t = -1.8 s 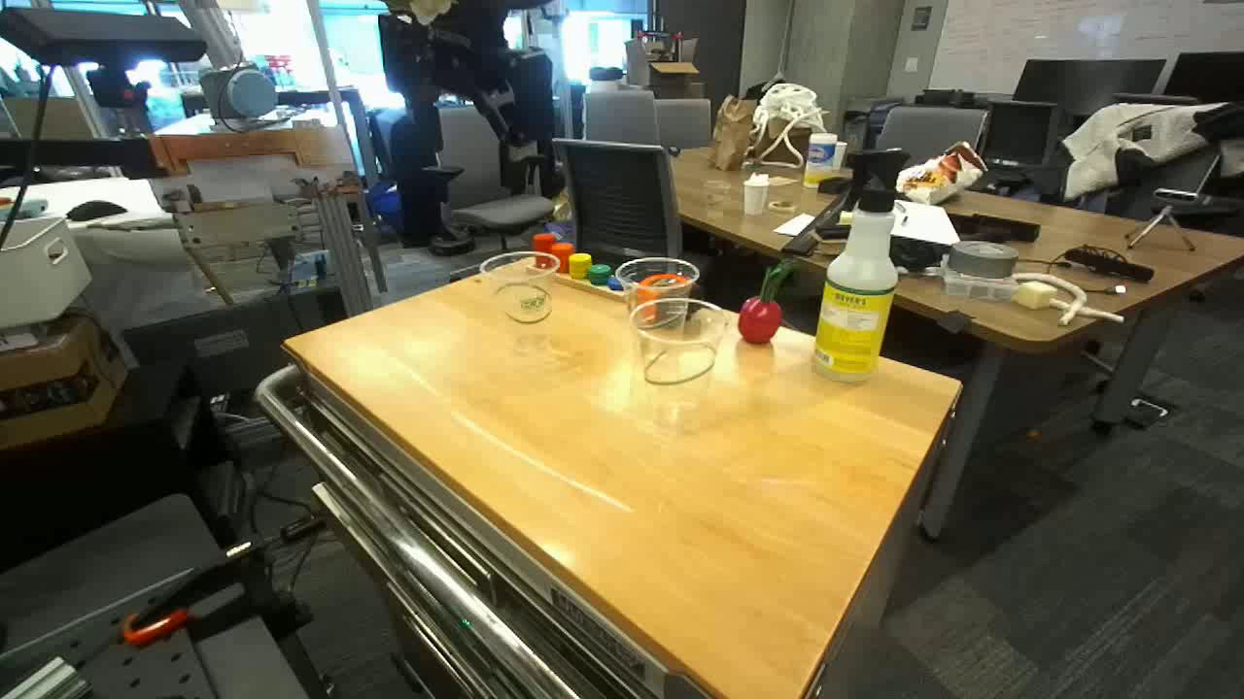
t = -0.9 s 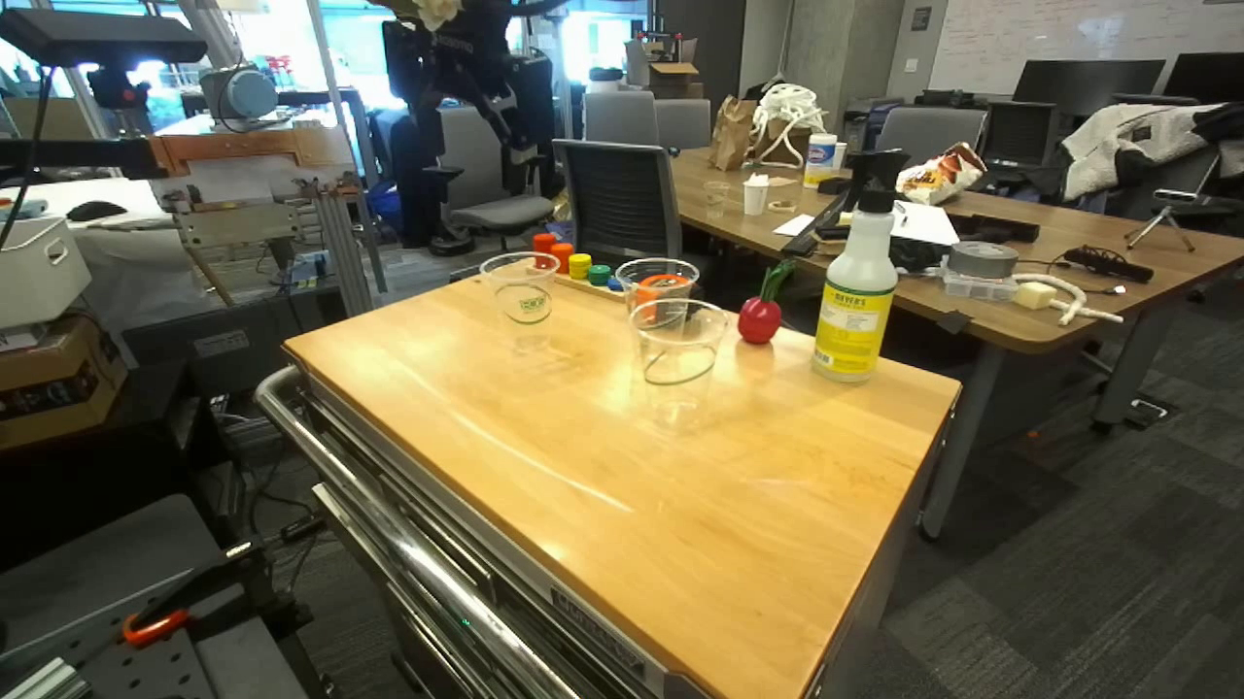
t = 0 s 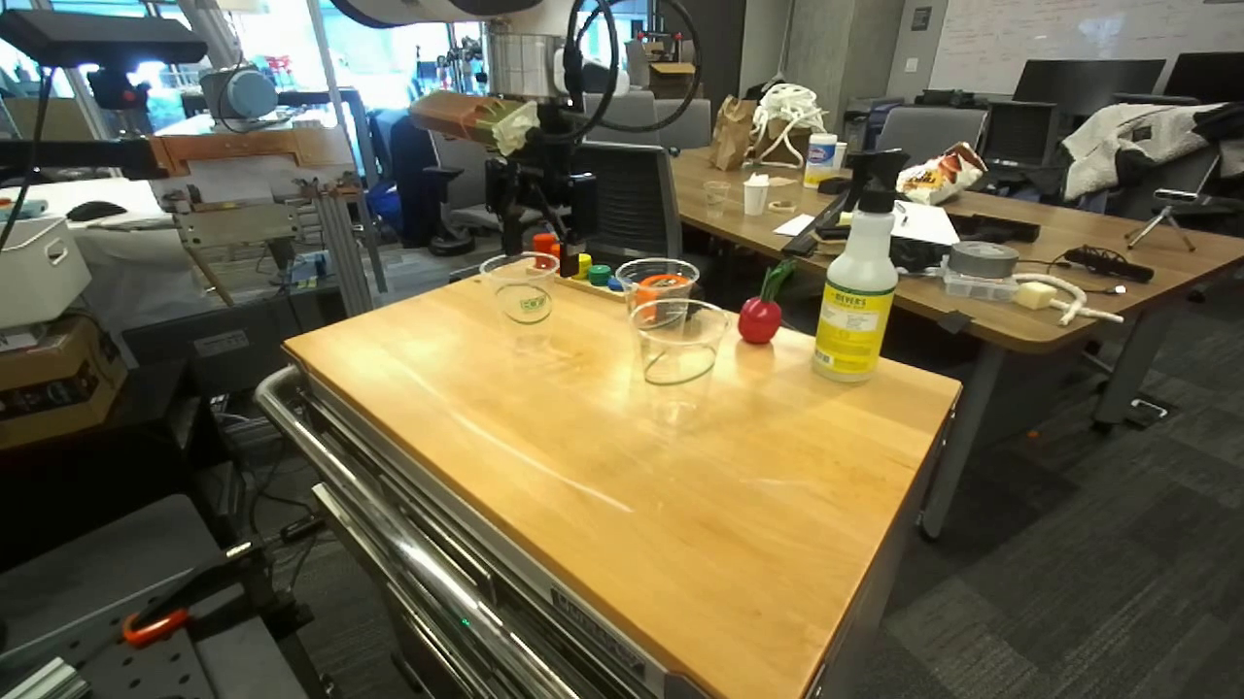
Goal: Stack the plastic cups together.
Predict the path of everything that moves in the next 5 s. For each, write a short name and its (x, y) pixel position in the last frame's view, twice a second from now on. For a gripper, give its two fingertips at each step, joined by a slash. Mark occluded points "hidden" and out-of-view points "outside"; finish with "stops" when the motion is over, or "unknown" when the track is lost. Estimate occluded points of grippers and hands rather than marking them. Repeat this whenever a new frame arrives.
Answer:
clear plastic cup with green logo: (525, 305) (525, 305) (527, 305) (517, 289) (562, 214) (614, 148) (639, 184) (647, 224) (644, 248) (650, 288) (655, 307)
gripper: (568, 276)/(516, 257) (573, 300)/(533, 283) (553, 296)/(542, 290) (533, 281)/(531, 279) (561, 180)/(559, 178) (628, 116)/(625, 114) (659, 163)/(656, 161) (664, 212)/(662, 210) (661, 235)/(659, 232) (667, 244)/(649, 226) (694, 250)/(647, 217)

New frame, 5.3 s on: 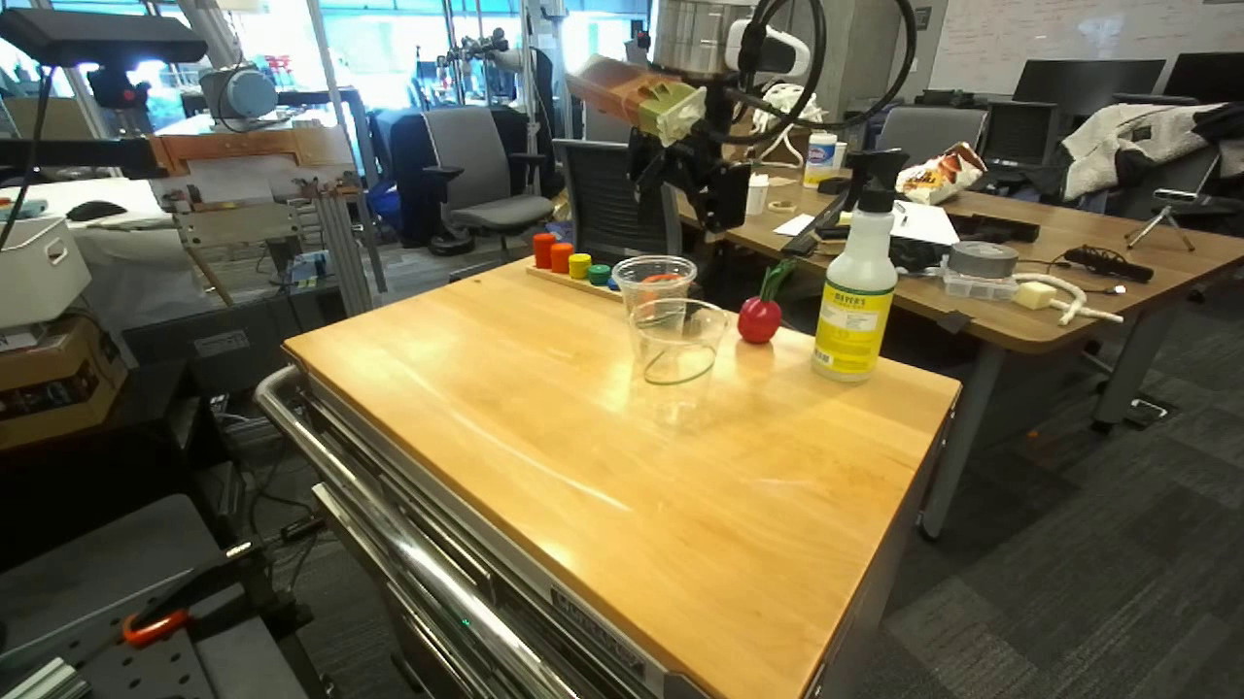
clear plastic cup with green logo: (657, 309) (659, 309) (656, 308) (654, 301) (669, 272) (702, 187) (690, 171) (657, 221) (666, 251) (675, 261) (676, 312)
clear plastic cup with green stripe: (657, 315) (659, 315) (656, 314) (656, 307) (671, 280) (704, 196) (692, 181) (659, 231) (668, 260) (677, 271) (677, 320)
gripper: (702, 262)/(648, 230) (718, 288)/(656, 261) (707, 307)/(666, 290) (681, 302)/(675, 299) (692, 266)/(688, 262) (740, 152)/(735, 148) (712, 139)/(707, 135) (676, 209)/(672, 205) (689, 242)/(685, 237) (703, 247)/(698, 243) (700, 277)/(695, 273)

